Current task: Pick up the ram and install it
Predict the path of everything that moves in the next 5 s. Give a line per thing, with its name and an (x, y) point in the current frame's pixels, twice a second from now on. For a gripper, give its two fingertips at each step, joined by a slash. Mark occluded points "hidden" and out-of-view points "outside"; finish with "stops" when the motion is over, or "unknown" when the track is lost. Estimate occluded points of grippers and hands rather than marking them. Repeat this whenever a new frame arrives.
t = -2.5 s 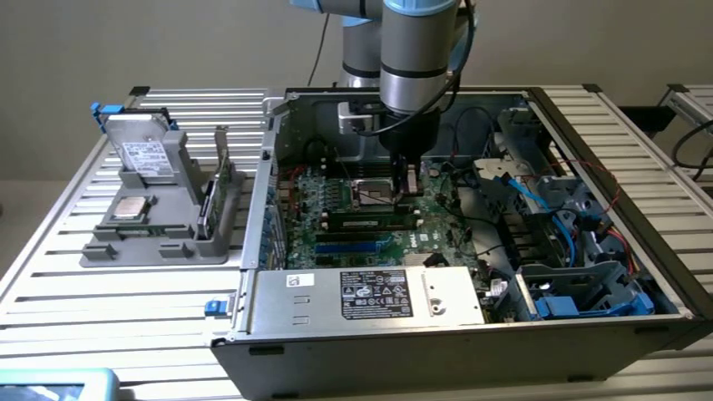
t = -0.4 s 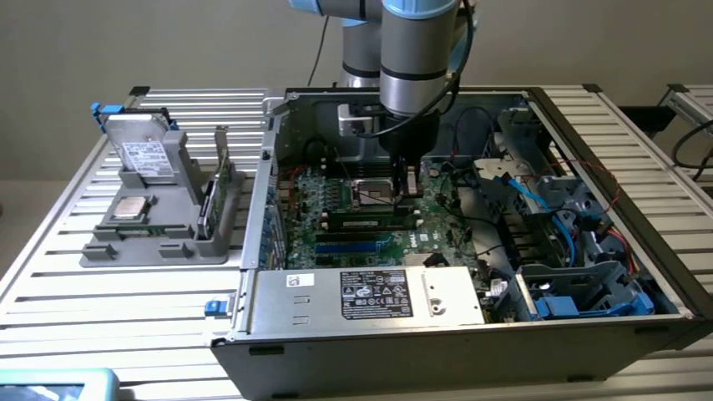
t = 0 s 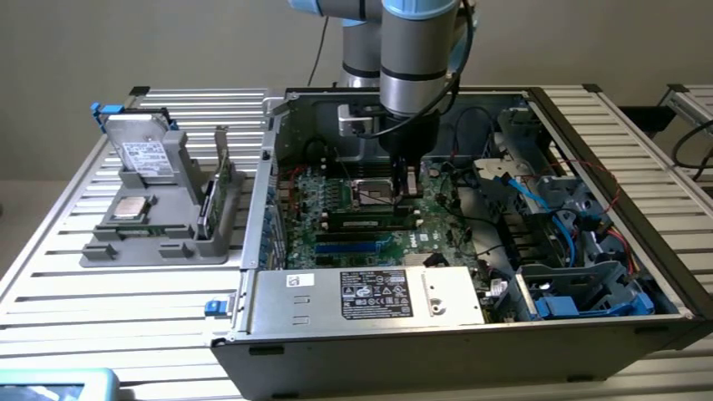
gripper: (401, 214)/(401, 215) (400, 215)/(400, 215) (396, 210)/(396, 210) (381, 210)/(382, 210) (371, 211)/(371, 211) (367, 212)/(367, 212) (365, 212)/(365, 212) stops

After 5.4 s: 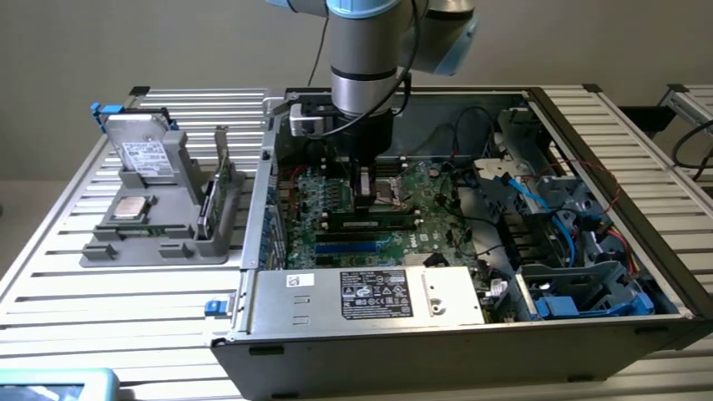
gripper: (361, 215)/(361, 215) (360, 216)/(361, 216) (360, 216)/(360, 216) (361, 213)/(361, 213) (367, 209)/(367, 210) (373, 208)/(373, 208) (378, 207)/(378, 207) stops

